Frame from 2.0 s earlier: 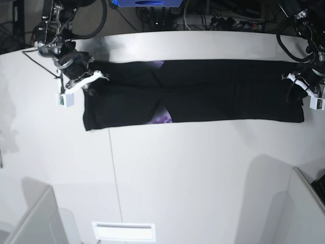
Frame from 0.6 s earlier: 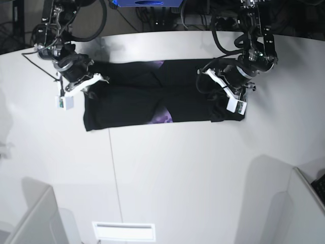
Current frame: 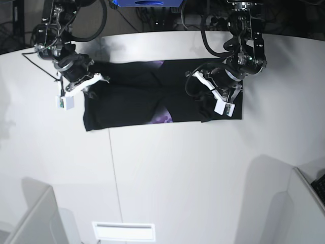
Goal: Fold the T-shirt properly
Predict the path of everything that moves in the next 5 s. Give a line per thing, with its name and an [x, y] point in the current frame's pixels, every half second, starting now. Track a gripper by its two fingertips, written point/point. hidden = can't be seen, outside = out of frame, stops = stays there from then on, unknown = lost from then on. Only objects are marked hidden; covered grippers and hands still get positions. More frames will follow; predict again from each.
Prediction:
black T-shirt with sun print: [161, 93] [161, 93] [161, 93] [161, 93] [161, 93] [161, 93] [161, 93] [161, 93] [160, 93] [162, 94] [172, 94]
robot's left gripper: [194, 100]/[193, 99] [194, 100]/[193, 99] [196, 100]/[191, 99] [180, 100]/[165, 95] [230, 101]/[230, 101] [281, 86]/[281, 86] [266, 80]/[266, 80] [257, 80]/[256, 80] [239, 93]/[239, 93] [224, 98]/[224, 98] [221, 98]/[221, 98]
robot's right gripper: [97, 101]/[97, 101] [97, 101]/[97, 101] [97, 101]/[97, 101] [97, 101]/[97, 101] [103, 101]/[98, 100] [91, 114]/[73, 105] [94, 107]/[77, 99] [106, 104]/[90, 98] [101, 102]/[99, 101] [107, 112]/[105, 112] [143, 110]/[141, 110]

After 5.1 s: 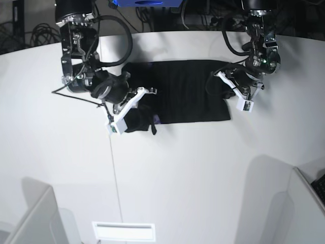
black T-shirt with sun print: [174, 94] [184, 92] [187, 91] [187, 91] [174, 97] [179, 96] stops
robot's left gripper: [220, 96]/[220, 96] [225, 92]/[225, 92] [225, 92]/[225, 92] [222, 93]/[222, 93] [208, 98]/[208, 98] [209, 97]/[209, 97] [212, 94]/[212, 94] [262, 77]/[262, 77] [266, 75]/[266, 75] stops
robot's right gripper: [150, 110]/[147, 109] [180, 106]/[177, 106] [189, 107]/[186, 108] [189, 110]/[186, 110] [177, 119]/[174, 119] [189, 113]/[186, 113] [187, 110]/[185, 110] [196, 106]/[193, 106] [194, 111]/[191, 111] [193, 106]/[190, 106] [194, 105]/[189, 106]

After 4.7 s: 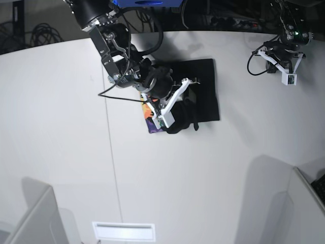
black T-shirt with sun print: [180, 95] [180, 94] [182, 91] [182, 91] [182, 91] [182, 91] [182, 91] [177, 91] [168, 87] [162, 84] [155, 85]
robot's left gripper: [267, 73]/[267, 73] [267, 72]/[267, 72] [267, 72]/[267, 72] [249, 75]/[249, 75] [244, 90]/[221, 86] [232, 93]/[211, 91] [209, 99]/[190, 97] [199, 98]/[195, 97] [177, 98]/[174, 95] [168, 104]/[167, 100] [158, 106]/[159, 101]
robot's right gripper: [193, 106]/[190, 106] [199, 105]/[187, 107] [227, 89]/[214, 95] [160, 113]/[160, 113] [132, 96]/[132, 96] [126, 86]/[126, 86] [126, 86]/[126, 86] [99, 91]/[99, 91] [63, 84]/[63, 84] [58, 76]/[58, 76] [63, 67]/[63, 67]

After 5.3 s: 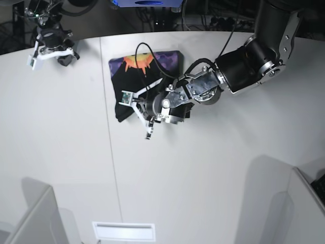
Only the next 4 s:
black T-shirt with sun print: [149, 86] [148, 89] [146, 92] [145, 95] stops
robot's left gripper: [145, 104]/[146, 99] [139, 104]/[140, 100] [131, 131]/[138, 106] [129, 191]/[123, 160] [240, 139]/[240, 139] [240, 70]/[240, 70] [241, 31]/[240, 31] [242, 1]/[242, 1] outside
robot's right gripper: [64, 67]/[64, 67] [63, 68]/[63, 68] [64, 68]/[64, 68] [58, 70]/[58, 70] [64, 66]/[64, 66] [58, 49]/[58, 49] [50, 11]/[50, 11] outside [99, 2]/[99, 2]

